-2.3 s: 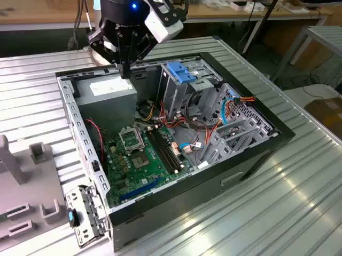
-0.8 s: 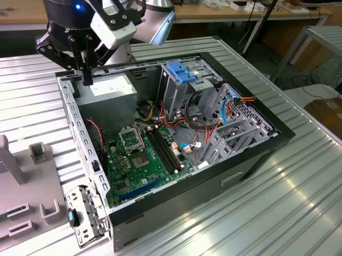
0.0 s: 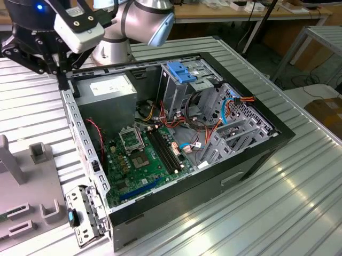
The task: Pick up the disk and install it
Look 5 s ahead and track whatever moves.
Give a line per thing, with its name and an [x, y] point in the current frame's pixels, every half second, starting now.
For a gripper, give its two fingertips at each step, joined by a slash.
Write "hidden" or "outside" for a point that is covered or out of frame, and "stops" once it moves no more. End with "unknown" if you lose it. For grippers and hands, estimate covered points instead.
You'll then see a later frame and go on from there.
gripper: [66, 87]/[65, 87] [50, 90]/[50, 90] [38, 92]/[37, 92] [15, 96]/[15, 96] outside outside outside outside outside stops

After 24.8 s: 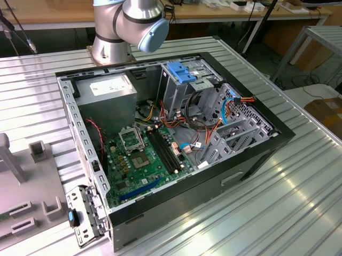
hard disk in blue caddy: hidden hidden hidden hidden hidden [1, 87] [4, 81] [6, 73] [9, 66] [12, 59] [14, 51]

